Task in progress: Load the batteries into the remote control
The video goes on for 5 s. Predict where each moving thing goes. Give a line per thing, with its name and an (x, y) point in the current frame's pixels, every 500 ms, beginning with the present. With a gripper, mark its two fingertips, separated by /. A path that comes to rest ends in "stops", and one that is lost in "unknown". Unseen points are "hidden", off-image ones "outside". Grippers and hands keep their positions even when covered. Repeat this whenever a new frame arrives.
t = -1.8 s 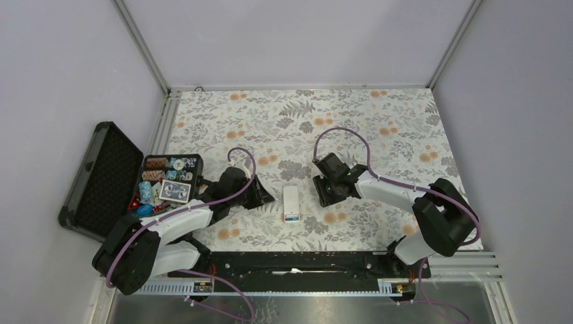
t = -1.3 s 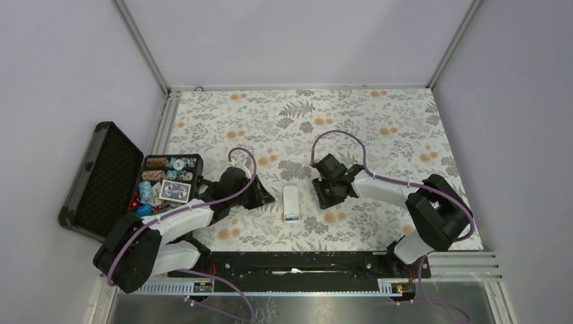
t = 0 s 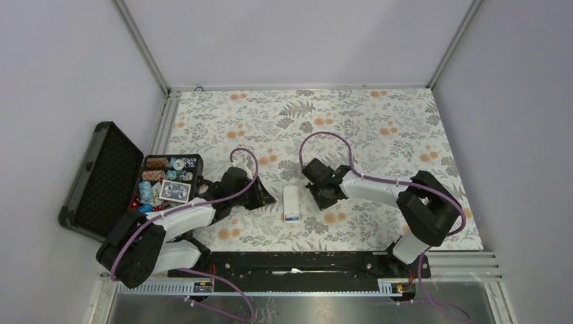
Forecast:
robot's left gripper: (271, 201)/(275, 200) (271, 199)/(275, 198) (265, 196)/(269, 194) (258, 195)/(263, 194) (252, 195)/(257, 194) stops
robot's right gripper: (323, 206)/(323, 206) (324, 201)/(324, 201) (315, 206)/(315, 206) (305, 212)/(305, 212) (296, 213)/(296, 213) (296, 217)/(296, 217) (295, 216)/(295, 216) (296, 216)/(296, 216) stops

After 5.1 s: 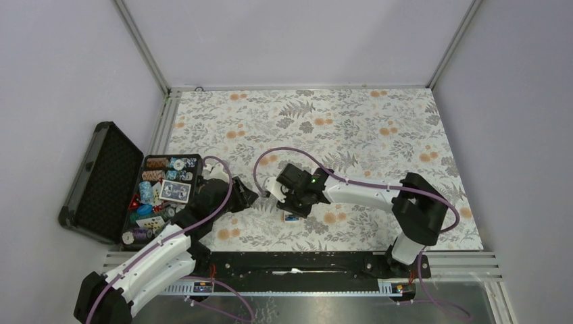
robot's left gripper: (250, 196)/(256, 194) (255, 199)/(262, 197) (267, 207)/(273, 205) (279, 211)/(285, 210) (281, 213)/(285, 212) stops
robot's right gripper: (297, 215)/(298, 211) (307, 212)/(310, 207) (310, 205)/(315, 202) (300, 212)/(305, 211) (298, 216)/(303, 215) (297, 215)/(300, 214) stops

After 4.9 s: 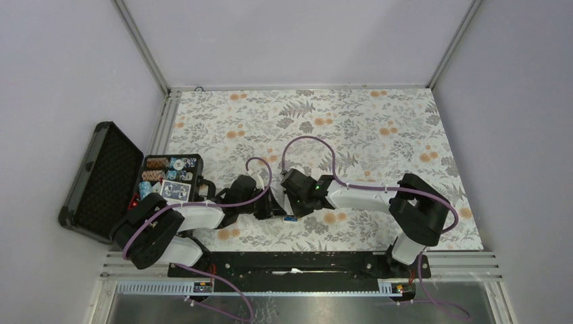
robot's left gripper: (284, 214)/(286, 214) (284, 214)/(286, 214) (284, 214)/(287, 214) (285, 215)/(288, 214) (283, 205)/(287, 204) (288, 186)/(295, 185) (297, 177)/(306, 176) (300, 177)/(309, 177) (299, 180)/(306, 180) (292, 183)/(299, 182) (287, 187)/(294, 186)
robot's right gripper: (296, 214)/(296, 214) (296, 215)/(296, 215) (296, 214)/(296, 214) (297, 207)/(297, 207) (308, 206)/(309, 205) (310, 216)/(310, 216) (311, 220)/(311, 220) (323, 196)/(324, 195) (317, 177)/(328, 174) (307, 167)/(323, 163) (305, 166)/(316, 163)

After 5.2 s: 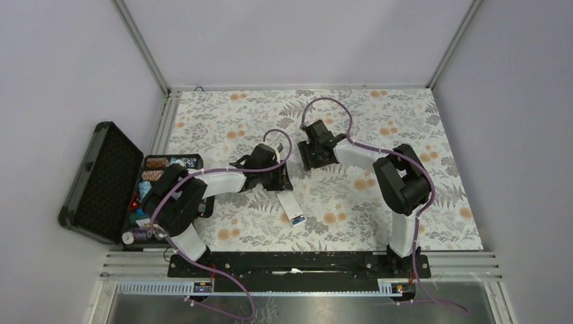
robot's left gripper: (286, 188)/(292, 188) (282, 191)/(290, 191) (273, 193)/(282, 193) (268, 193)/(278, 193) stops
robot's right gripper: (306, 167)/(317, 164) (306, 171)/(318, 167) (308, 179)/(321, 175) (309, 183)/(323, 178) (309, 185)/(322, 180) (308, 185)/(320, 178) (308, 184)/(320, 177) (307, 185)/(320, 178) (308, 186)/(318, 179) (312, 190)/(323, 184) (313, 196)/(322, 187)

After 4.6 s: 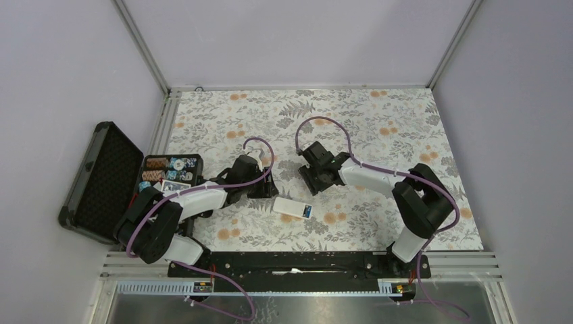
robot's left gripper: (267, 192)/(277, 192) (265, 195)/(276, 194) (260, 192)/(271, 191) (246, 190)/(259, 189) stops
robot's right gripper: (313, 190)/(323, 184) (313, 200)/(321, 190) (315, 214)/(320, 202) (315, 216)/(318, 204) (311, 216)/(313, 204) stops

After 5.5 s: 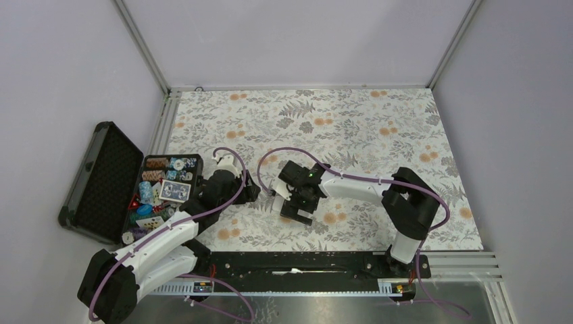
robot's left gripper: (245, 189)/(259, 188) (247, 191)/(261, 189) (261, 197)/(273, 197) (274, 201)/(282, 200) (277, 203)/(284, 202) (278, 205)/(283, 205) (278, 206)/(283, 205) (279, 206)/(283, 205) (279, 206)/(284, 206) (278, 206)/(285, 205) (268, 202)/(279, 202)
robot's right gripper: (305, 222)/(311, 199) (307, 214)/(318, 191) (309, 208)/(330, 195) (308, 205)/(324, 201) (309, 206)/(318, 204) (312, 208)/(317, 207) (314, 209)/(317, 208) (314, 210)/(317, 209) (313, 210)/(315, 210) (312, 210)/(317, 209) (306, 208)/(322, 199)

